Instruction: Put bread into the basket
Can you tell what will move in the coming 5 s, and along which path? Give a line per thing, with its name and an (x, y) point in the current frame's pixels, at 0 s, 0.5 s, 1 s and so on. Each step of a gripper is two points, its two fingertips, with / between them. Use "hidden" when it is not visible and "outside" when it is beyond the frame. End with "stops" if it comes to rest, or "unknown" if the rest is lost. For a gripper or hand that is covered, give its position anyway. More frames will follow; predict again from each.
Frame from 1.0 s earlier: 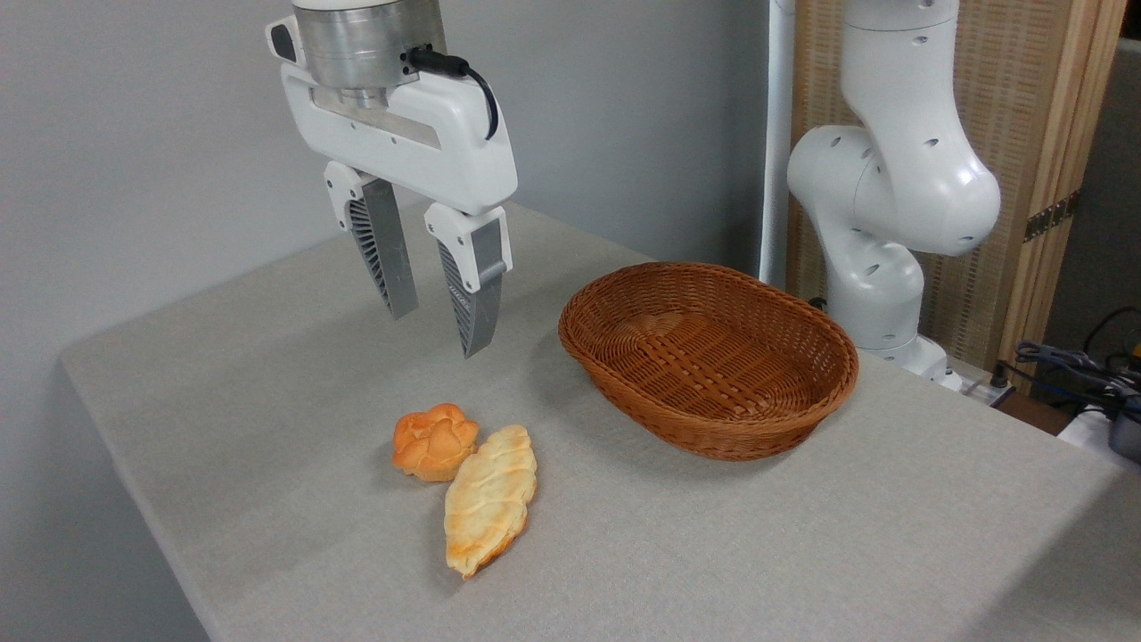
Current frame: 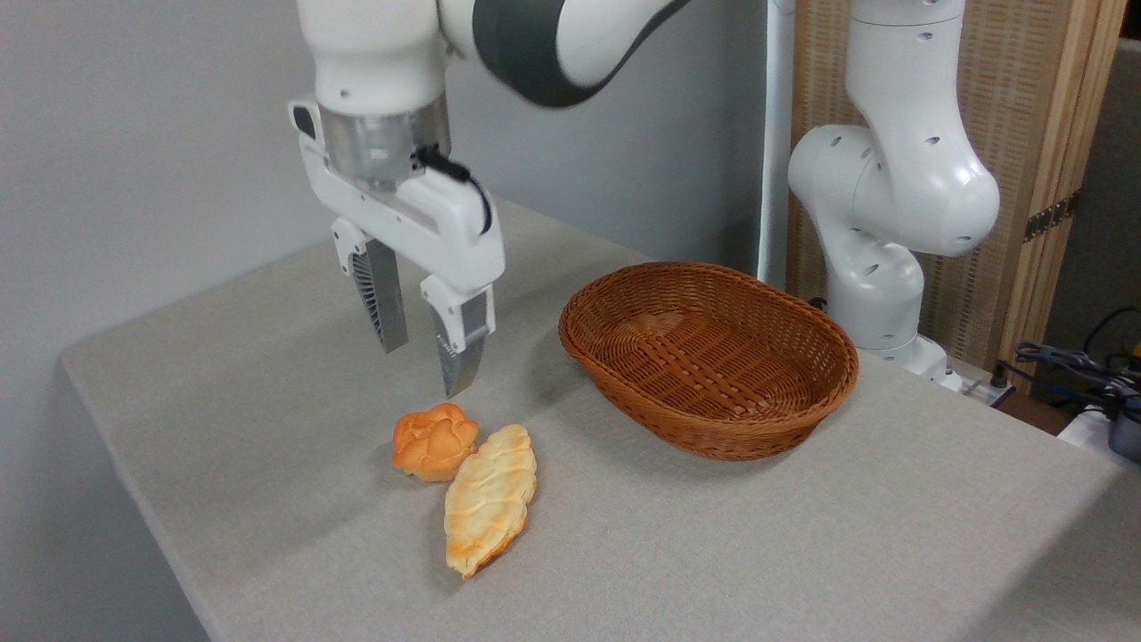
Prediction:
round orange bread bun: (435, 442) (434, 446) (434, 447) (435, 444) (437, 442) (437, 442) (440, 441) (448, 438) (461, 417) (565, 336) (629, 303)
robot gripper: (390, 351)/(451, 396) (397, 377)/(442, 424) (399, 391)/(436, 440) (393, 387)/(436, 438) (393, 386)/(436, 440) (415, 400)/(440, 454) (430, 415)/(448, 461) (443, 426)/(456, 454) (457, 411)/(465, 427) (561, 331)/(568, 345) (631, 298)/(628, 312)

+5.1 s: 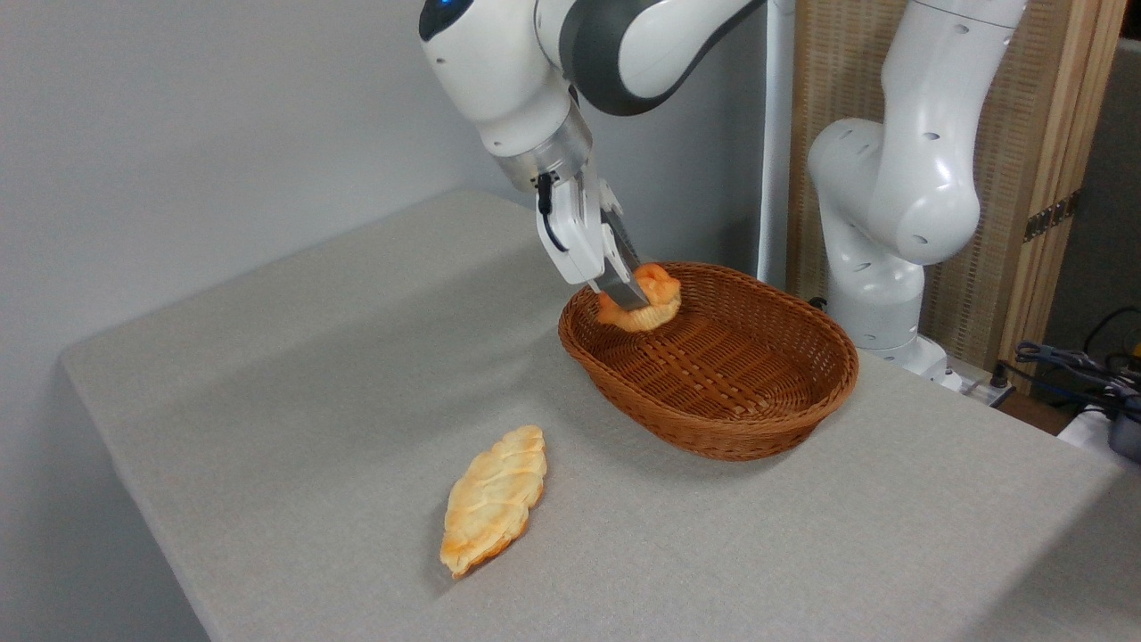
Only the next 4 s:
round orange bread bun: (638, 300) (664, 318) (674, 333) stops
robot gripper: (642, 294)/(636, 309) (659, 302)/(656, 326) (623, 266)/(629, 319) (528, 238)/(542, 279) (467, 258)/(504, 302) (422, 276)/(476, 322) (437, 284)/(488, 327) (446, 285)/(496, 330) (440, 288)/(499, 328)

